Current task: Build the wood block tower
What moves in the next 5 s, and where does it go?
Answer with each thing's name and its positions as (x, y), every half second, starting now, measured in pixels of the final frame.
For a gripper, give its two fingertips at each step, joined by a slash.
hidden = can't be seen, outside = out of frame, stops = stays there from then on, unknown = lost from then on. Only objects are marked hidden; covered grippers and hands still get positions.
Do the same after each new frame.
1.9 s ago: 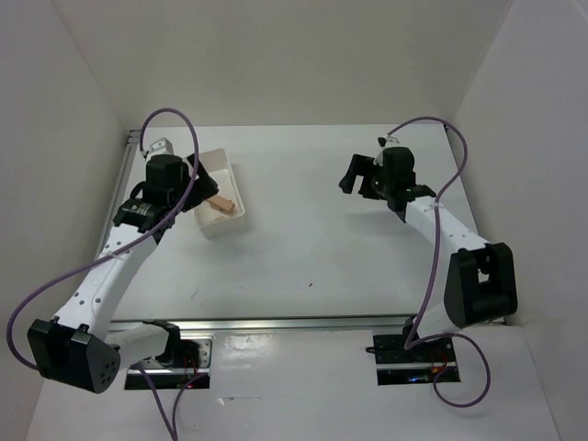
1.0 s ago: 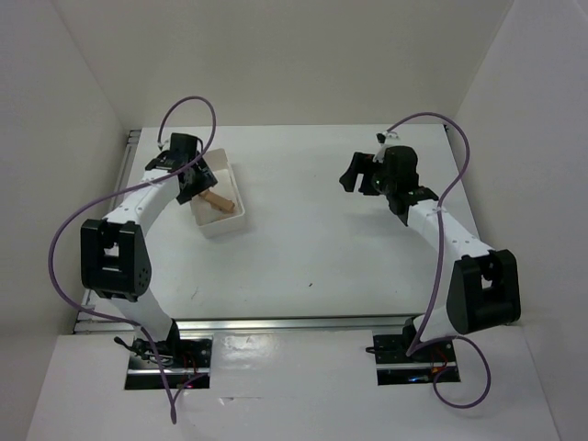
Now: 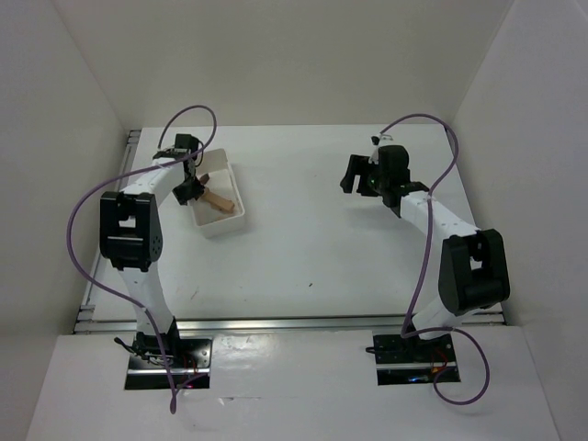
white plastic bin: (217, 192) (211, 190) (180, 185) (174, 187) (207, 188) (254, 185) (288, 184) (318, 196) (316, 191) (234, 184) (221, 183)
long light wood block: (218, 201) (211, 196) hidden hidden hidden (287, 195) (303, 203) (323, 223) hidden (335, 230) (338, 231)
dark red cube: (205, 177) hidden hidden hidden hidden hidden hidden hidden hidden (322, 243) (322, 243)
robot's left gripper: (186, 203)/(194, 199) (175, 193)/(175, 193) (136, 185)/(136, 185) (161, 176)/(161, 176) (190, 175)/(190, 175) (242, 168)/(242, 168) (291, 176)/(291, 176) (322, 192)/(322, 192) (319, 182)/(319, 182) (221, 161)/(221, 161) (188, 167)/(188, 167)
robot's right gripper: (342, 183)/(366, 185) (344, 180)/(368, 182) (347, 187)/(371, 188) (348, 188)/(373, 189) (353, 189)/(378, 190) (355, 189)/(381, 190) (366, 178)/(393, 182) (364, 179)/(391, 183) (364, 175)/(392, 180) (367, 170)/(395, 176) (365, 178)/(392, 183)

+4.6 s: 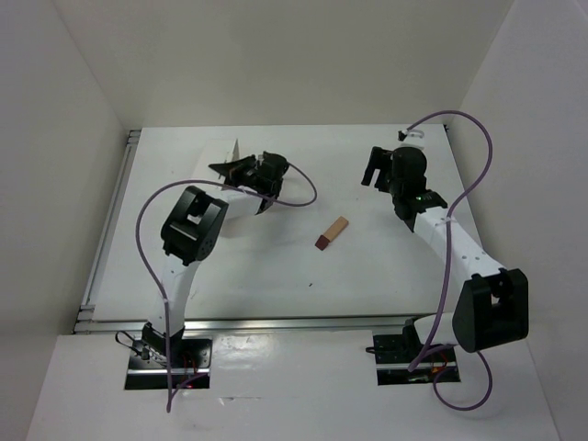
white plastic bin: (217, 183) (222, 183) (228, 183) (233, 184) (223, 142) (230, 164) (217, 192) stops
long light wood block: (335, 230) (339, 231) (343, 233) stops
robot's left gripper: (210, 167)/(210, 167) (201, 172)/(201, 172) (242, 193)/(242, 193) (241, 159)/(241, 159) (219, 121)/(219, 121) (211, 143)/(211, 143) (195, 179)/(195, 179) (190, 183)/(190, 183) (169, 169)/(199, 164) (198, 175)/(229, 175) (218, 188)/(249, 192)
robot's right gripper: (367, 171)/(395, 176) (364, 179)/(392, 183) (364, 179)/(391, 183) (361, 179)/(388, 183) (360, 180)/(386, 183) (358, 180)/(385, 183) (357, 177)/(383, 179) (355, 180)/(382, 182) (346, 178)/(374, 177) (348, 200)/(375, 204) (322, 241)/(348, 244)

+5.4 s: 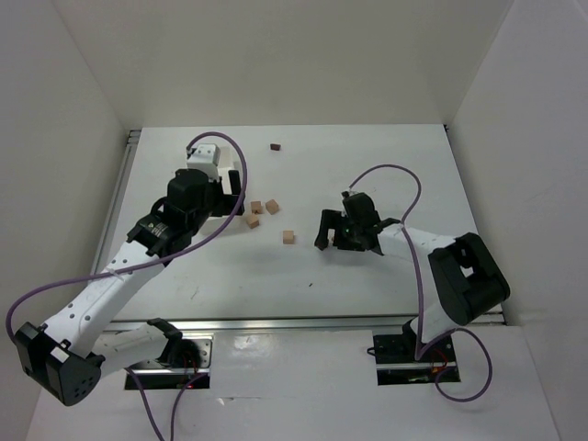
long light wood block: (346, 234) hidden hidden (348, 225) (347, 223) (343, 208) (332, 191) (330, 191) (329, 191) (329, 191) hidden
robot's left gripper: (212, 191)/(244, 193) (209, 192)/(241, 193) (206, 192)/(239, 193) (200, 187)/(233, 186) (195, 178)/(227, 176) (177, 176)/(208, 171) (172, 171)/(203, 165) (176, 173)/(206, 168) (180, 171)/(210, 167) (185, 175)/(217, 170) (206, 205)/(238, 200)
robot's right gripper: (316, 243)/(342, 246) (312, 227)/(339, 229) (320, 218)/(340, 198) (337, 226)/(352, 209) (340, 226)/(348, 218) (338, 207)/(343, 199) (327, 195)/(328, 186) (324, 197)/(324, 188) (320, 197)/(322, 176) (284, 187)/(295, 165) (261, 204)/(278, 188)

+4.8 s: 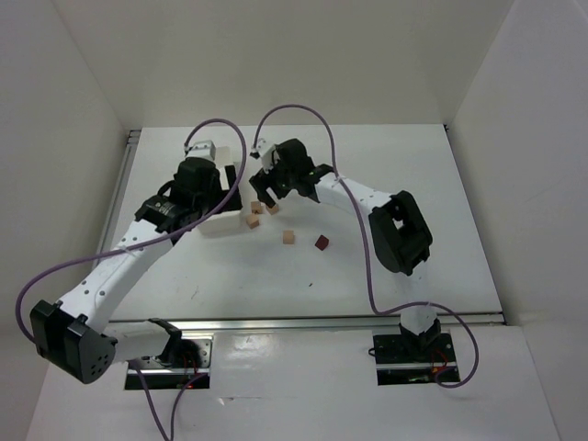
light wood cube: (272, 207) (272, 207) (273, 207) (274, 208) hidden (335, 178) (335, 183) hidden (334, 186) stops
robot's left gripper: (206, 199)/(238, 196) (197, 207)/(229, 200) (193, 209)/(226, 201) (193, 210)/(225, 203) (193, 209)/(225, 201) (219, 200)/(250, 197) (226, 195)/(256, 193) stops
robot's right gripper: (260, 198)/(276, 180) (265, 206)/(281, 192) (268, 204)/(274, 198) (266, 209)/(275, 201) (273, 202)/(281, 197) (321, 172)/(331, 171) (329, 183)/(339, 183) (330, 187)/(341, 188) stops

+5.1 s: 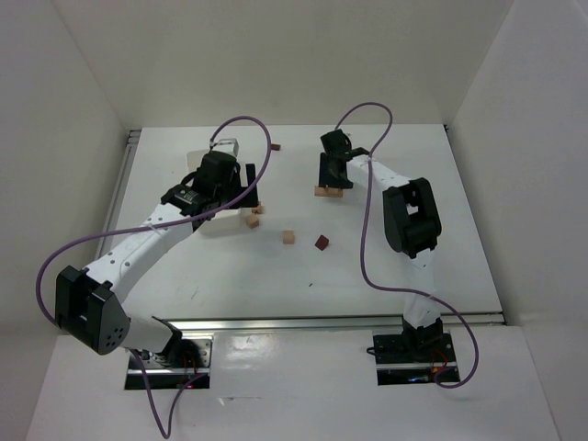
light wood cube: (253, 221) (253, 221) hidden hidden (253, 221) (250, 221) (260, 207) (299, 174) (318, 174) (322, 180) (322, 183)
robot's left gripper: (226, 196)/(256, 195) (231, 202)/(261, 199) (251, 238)/(277, 233) (245, 238)/(265, 229) (242, 227)/(257, 220) (240, 222)/(251, 218) (250, 215)/(259, 213) (299, 160)/(308, 160) (316, 174)/(324, 174) (318, 180)/(326, 180) (321, 182)/(329, 182)
robot's right gripper: (326, 186)/(342, 187) (324, 166)/(344, 166) (330, 163)/(353, 162) (336, 163)/(359, 163) (336, 163)/(360, 163) (336, 164)/(360, 163) (336, 165)/(360, 164) (376, 158)/(400, 163) (380, 161)/(404, 167) (378, 168)/(402, 173) (379, 168)/(402, 174)

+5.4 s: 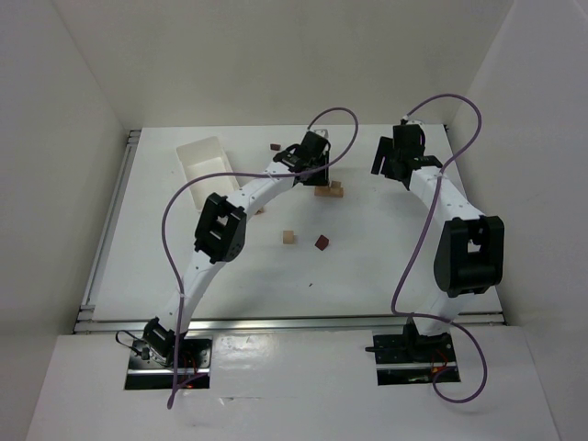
robot's left gripper: (320, 183)/(328, 183) (320, 183)/(328, 183) (319, 184)/(328, 184) (320, 186)/(331, 186) (319, 186)/(331, 187) (315, 177)/(315, 177) (309, 173)/(309, 173) (315, 180)/(315, 180) (317, 181)/(317, 181) (319, 182)/(319, 182) (321, 185)/(321, 185)
robot's right gripper: (378, 169)/(402, 174) (378, 170)/(402, 175) (378, 170)/(402, 175) (377, 171)/(401, 177) (373, 173)/(396, 178) (367, 179)/(378, 181) (360, 181)/(363, 181) (347, 190)/(350, 190) (343, 189)/(346, 189) stops

